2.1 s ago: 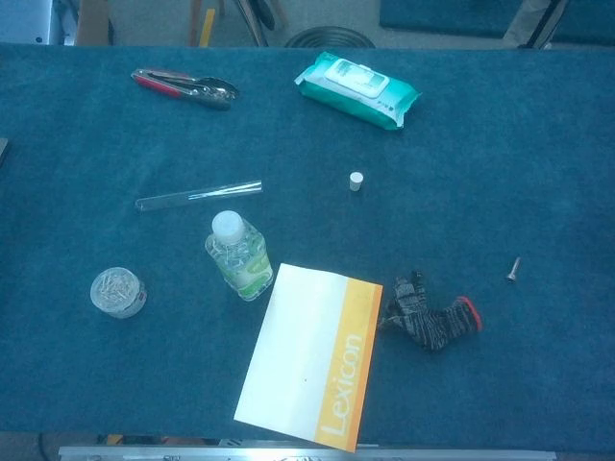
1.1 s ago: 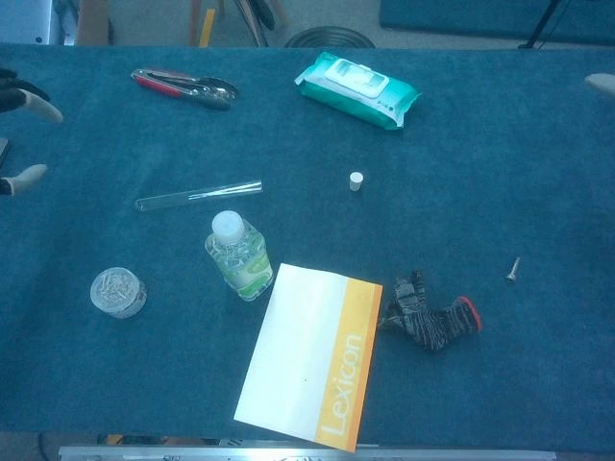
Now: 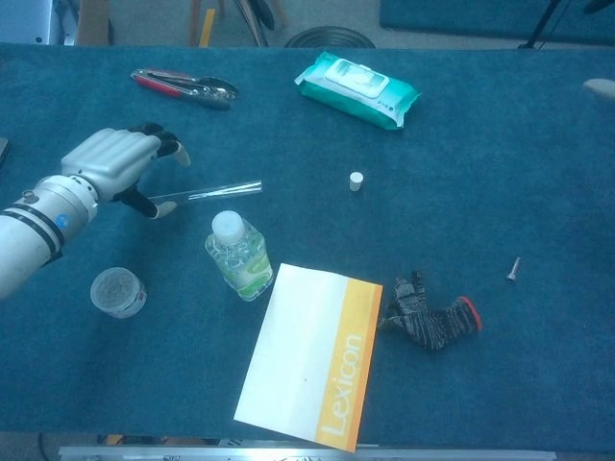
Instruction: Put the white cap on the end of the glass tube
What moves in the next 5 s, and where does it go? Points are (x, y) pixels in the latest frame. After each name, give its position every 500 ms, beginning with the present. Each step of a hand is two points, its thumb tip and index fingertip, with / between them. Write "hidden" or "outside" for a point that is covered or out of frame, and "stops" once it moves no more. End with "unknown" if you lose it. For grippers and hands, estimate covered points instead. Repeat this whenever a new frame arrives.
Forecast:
clear glass test tube: (199, 196) (199, 196) (199, 196) (188, 199) (174, 201) (167, 202) (167, 201) (165, 199) (161, 196) (131, 170) (107, 156)
left robot hand: (174, 205)/(187, 163) (184, 207)/(192, 181) (185, 210)/(190, 190) (170, 209)/(175, 192) (162, 208)/(171, 187) (166, 208)/(174, 186) (169, 208)/(173, 192) (167, 208)/(172, 193) (163, 204)/(167, 189) (133, 180)/(137, 162) (108, 168)/(111, 149)
right robot hand: (585, 84)/(588, 10) (597, 83)/(603, 10) (609, 77)/(613, 10) outside outside outside outside outside outside (570, 97)/(566, 37) (483, 134)/(465, 91)

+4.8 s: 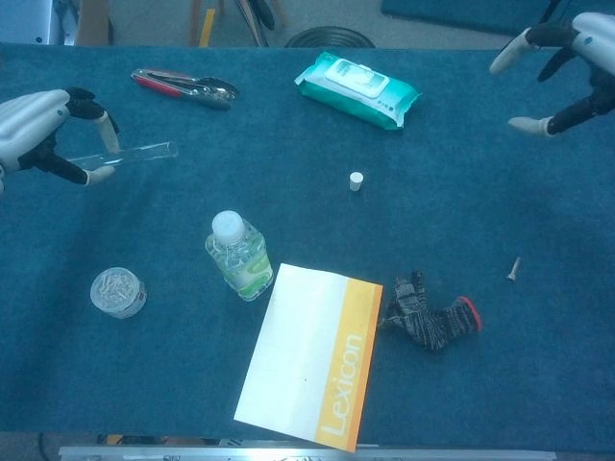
clear glass test tube: (111, 158) (103, 153) (103, 157) (103, 161) (100, 164) (98, 165) (95, 163) (94, 163) (108, 159) (135, 159) (155, 159)
small white cap: (356, 181) (356, 181) (356, 181) (356, 181) (356, 181) (356, 181) (356, 181) (350, 172) (320, 128) (282, 103) (251, 93)
left robot hand: (112, 170)/(115, 151) (102, 165)/(105, 146) (101, 169)/(104, 150) (101, 173)/(105, 154) (99, 176)/(103, 156) (97, 177)/(101, 157) (94, 176)/(97, 156) (94, 175)/(97, 155) (107, 170)/(110, 151) (132, 172)/(135, 153) (151, 172)/(154, 153)
right robot hand: (510, 122)/(493, 71) (441, 153)/(424, 120) (396, 173)/(378, 145) (373, 187)/(357, 162) (362, 186)/(352, 167) (357, 185)/(350, 171) (356, 185)/(350, 172) (349, 175)/(345, 163) (321, 132)/(316, 118) (284, 107)/(278, 91) (254, 96)/(246, 79)

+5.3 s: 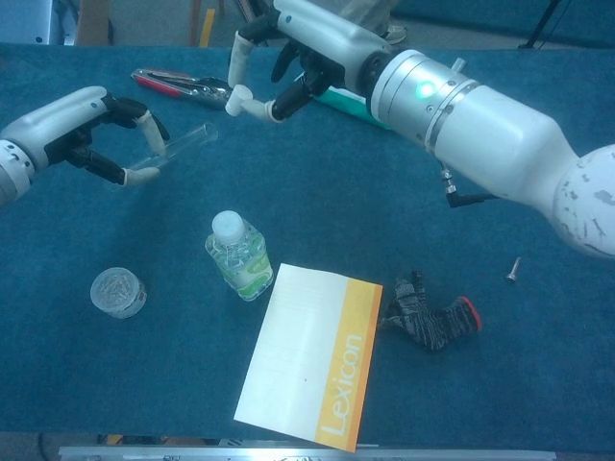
clear glass test tube: (162, 158) (165, 158) (166, 158) (168, 158) (169, 162) (167, 162) (166, 162) (170, 163) (168, 167) (157, 175) (152, 195)
small white cap: (238, 100) (228, 108) (225, 114) (224, 118) (219, 121) (216, 125) (217, 128) (228, 147) (235, 171) (223, 180) (215, 204)
left robot hand: (158, 172)/(160, 152) (162, 170)/(165, 151) (163, 171)/(166, 152) (165, 172)/(168, 153) (168, 174)/(172, 156) (167, 173)/(171, 156) (166, 172)/(170, 155) (164, 173)/(167, 156) (157, 175)/(160, 158) (148, 181)/(151, 165) (145, 202)/(151, 182)
right robot hand: (241, 102)/(234, 85) (232, 111)/(224, 94) (230, 117)/(221, 98) (228, 121)/(220, 103) (223, 125)/(215, 108) (220, 129)/(213, 112) (222, 132)/(215, 116) (227, 133)/(218, 115) (243, 120)/(229, 100) (275, 91)/(259, 70) (337, 66)/(323, 44)

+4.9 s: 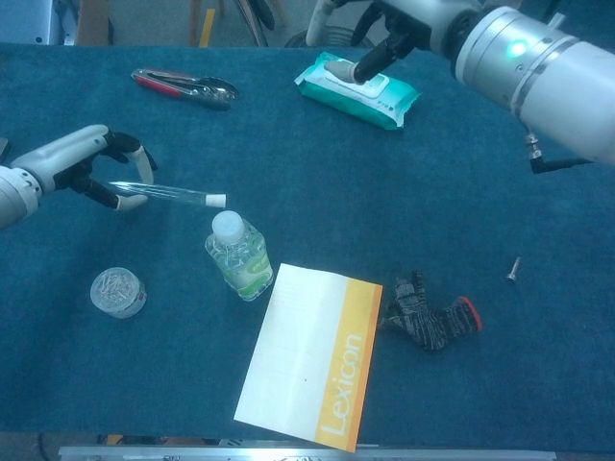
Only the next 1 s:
clear glass test tube: (154, 191) (146, 210) (146, 210)
small white cap: (216, 201) (209, 215) (209, 215)
left robot hand: (145, 198)/(149, 182) (145, 218)/(161, 181) (85, 162)/(97, 103)
right robot hand: (327, 65)/(312, 43) (381, 68)/(365, 45) (480, 78)/(466, 48)

